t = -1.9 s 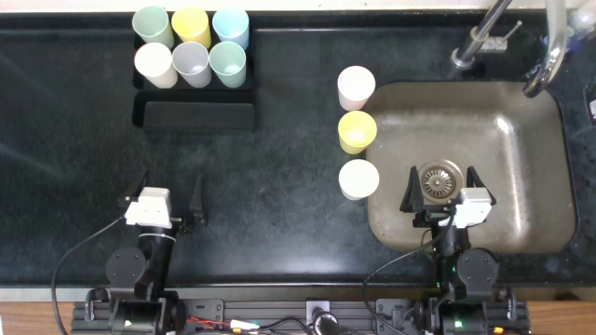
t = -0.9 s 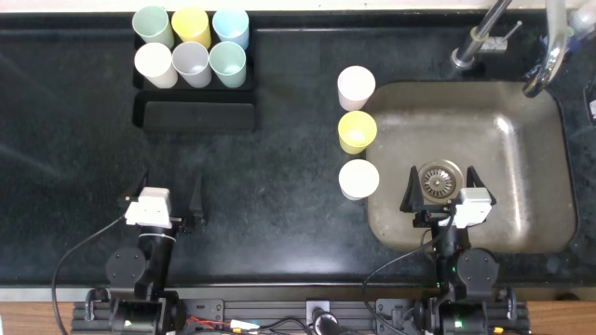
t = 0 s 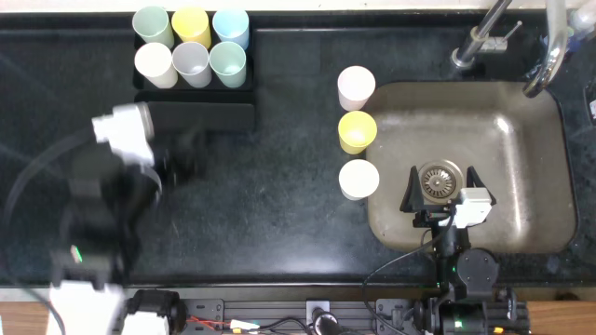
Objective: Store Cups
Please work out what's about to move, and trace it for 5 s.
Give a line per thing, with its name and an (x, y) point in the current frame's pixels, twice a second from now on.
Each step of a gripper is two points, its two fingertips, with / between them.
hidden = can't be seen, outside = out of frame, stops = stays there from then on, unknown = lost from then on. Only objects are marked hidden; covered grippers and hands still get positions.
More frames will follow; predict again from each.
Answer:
pink cup: (356, 87) (356, 87) (356, 87) (356, 88) (357, 89) (356, 88) (340, 81) (238, 80) (139, 100) (146, 102) (149, 103)
robot's left gripper: (152, 125)/(198, 118) (264, 55)/(315, 52) (309, 70)/(355, 72) (317, 74)/(361, 77) (312, 82)/(355, 84) (314, 82)/(348, 83) (328, 78)/(329, 78) (149, 52)/(149, 52) (119, 115)/(120, 115) (125, 108)/(125, 108) (128, 110)/(128, 110)

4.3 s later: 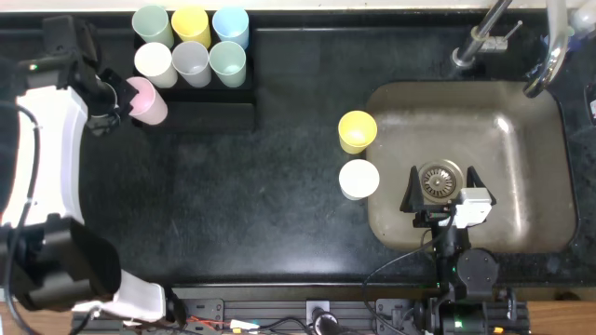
yellow cup: (357, 132) (357, 132) (357, 132) (357, 132) (357, 132) (357, 132) (357, 132) (357, 132) (357, 132) (350, 136) (311, 119)
robot's left gripper: (123, 112)/(123, 112) (126, 108)/(126, 108) (132, 115)/(132, 115) (127, 125)/(140, 107) (113, 125)/(139, 86) (240, 78)/(287, 60) (297, 125)/(343, 122) (302, 137)/(347, 136) (308, 139)/(351, 138) (332, 136)/(332, 136) (300, 113)/(300, 113)

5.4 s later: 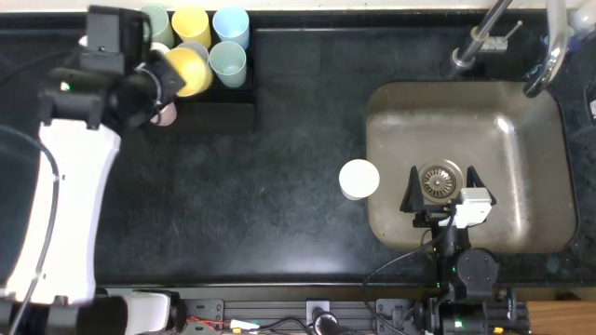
yellow cup: (187, 73) (191, 94) (192, 97) stops
robot's left gripper: (166, 87)/(166, 87) (173, 112)/(173, 112) (174, 107)/(174, 107) (177, 111)/(177, 111) (177, 112)/(177, 112) (164, 128)/(192, 94) (121, 104)/(158, 64) (74, 193)/(131, 180) (116, 153)/(176, 160) (144, 171)/(195, 175) (142, 172)/(192, 175)

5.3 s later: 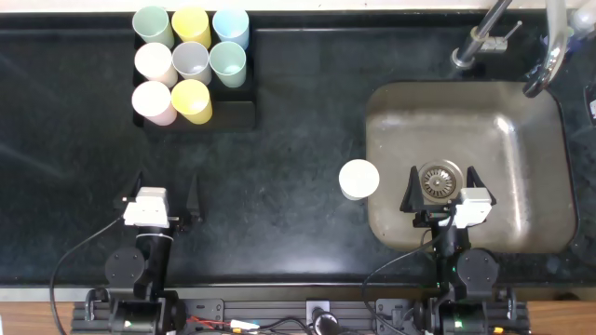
white cup: (359, 180) (359, 180) (359, 180) (359, 180) (359, 180) (359, 180) (359, 180) (359, 180) (355, 179) (314, 131) (256, 80)
robot's right gripper: (416, 167)/(467, 167) (416, 167)/(467, 167) (415, 168)/(466, 166) (425, 154)/(484, 150) (412, 161)/(465, 138) (369, 173)/(405, 142) (364, 184)/(399, 155) (360, 179)/(393, 152) (372, 161)/(372, 161) (338, 100)/(338, 100) (257, 74)/(257, 74)

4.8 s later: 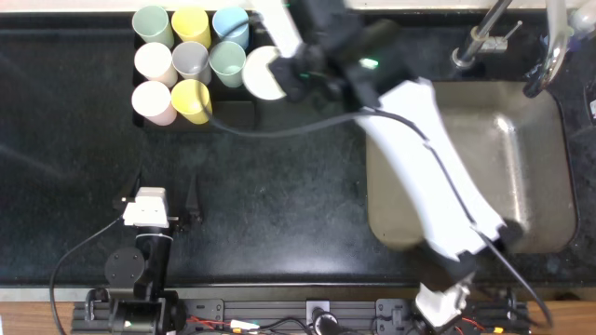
white cup: (267, 73) (233, 94) (233, 99) (235, 104) stops
robot's right gripper: (277, 61)/(277, 61) (251, 83)/(251, 83) (250, 88)/(250, 88) (250, 94)/(250, 94) (253, 98)/(253, 98) (238, 113)/(270, 83) (264, 61)/(308, 32) (409, 52)/(478, 50) (430, 193)/(483, 203) (446, 173)/(498, 187) (456, 162)/(504, 180)

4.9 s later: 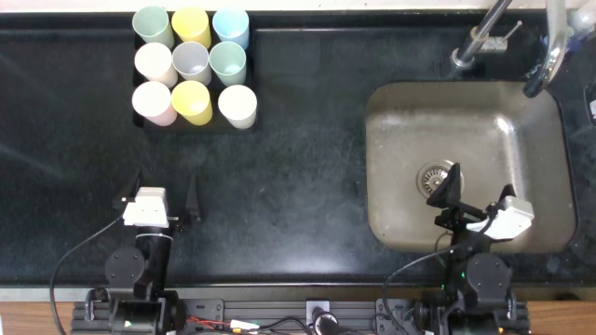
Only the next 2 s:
robot's right gripper: (458, 164)/(506, 183) (453, 162)/(499, 179) (452, 162)/(499, 179) (426, 165)/(479, 169) (422, 166)/(476, 168)

